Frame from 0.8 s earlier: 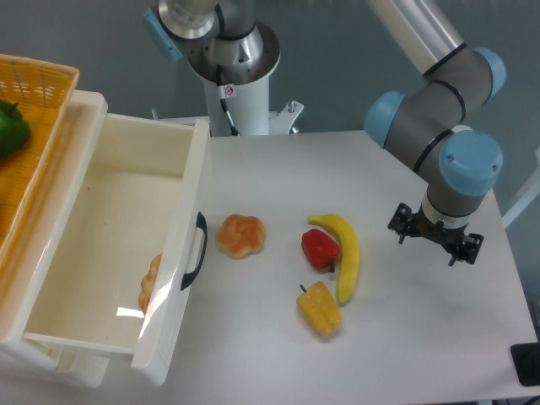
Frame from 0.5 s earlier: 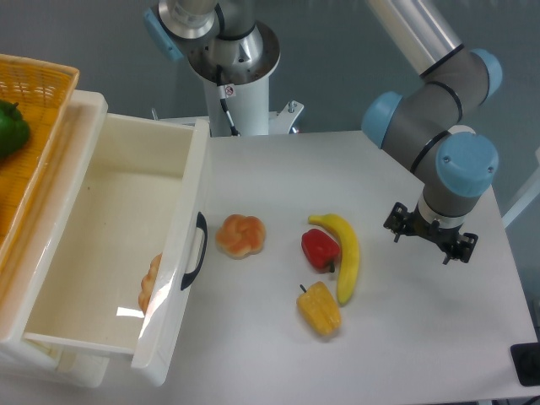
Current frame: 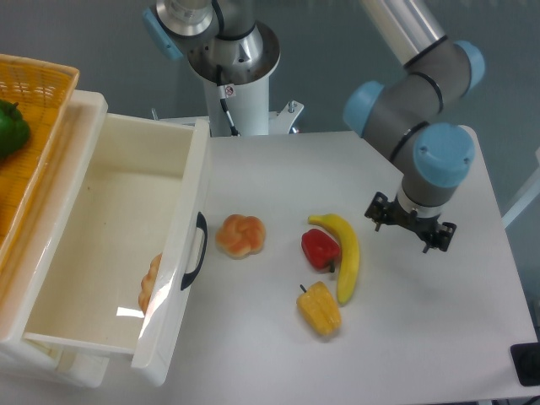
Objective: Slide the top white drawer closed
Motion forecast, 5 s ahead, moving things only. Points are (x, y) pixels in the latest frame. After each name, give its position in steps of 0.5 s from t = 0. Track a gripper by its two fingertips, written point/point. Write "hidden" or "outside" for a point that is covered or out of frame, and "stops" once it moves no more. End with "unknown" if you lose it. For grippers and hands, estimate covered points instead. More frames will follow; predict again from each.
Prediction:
top white drawer: (115, 243) (115, 243) (115, 243) (115, 243) (115, 243) (108, 242) (97, 240) (84, 237) (57, 234) (33, 231) (24, 230)
elongated golden pastry: (154, 284) (154, 284) (154, 284) (154, 284) (154, 284) (146, 283) (133, 280) (118, 278) hidden hidden hidden
white drawer cabinet: (52, 245) (52, 245) (52, 245) (52, 245) (52, 245) (52, 245) (52, 245) (52, 245) (51, 245) (48, 244) (39, 243)
orange wicker basket: (22, 148) (22, 148) (22, 148) (22, 148) (22, 148) (22, 148) (22, 148) (22, 148) (21, 148) (17, 147) (8, 145)
gripper: (424, 247)/(380, 227) (394, 251)/(349, 234) (332, 263)/(310, 259) (275, 273)/(275, 273) (225, 266)/(225, 266) (213, 259)/(213, 259) (193, 249)/(193, 249) (176, 246)/(176, 246) (143, 242)/(143, 242) (110, 237)/(110, 237) (117, 246)/(107, 243)

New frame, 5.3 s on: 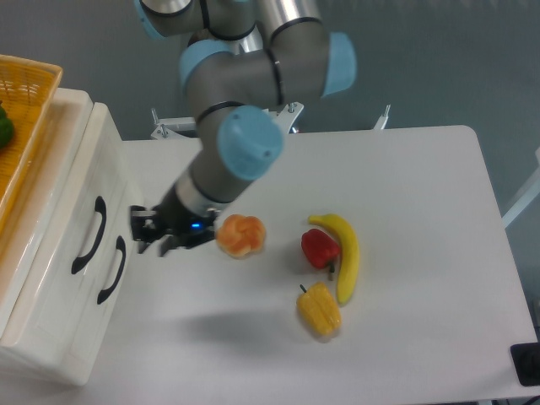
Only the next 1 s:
gripper: (158, 251)/(136, 248) (285, 245)/(234, 247) (385, 217)/(332, 215)

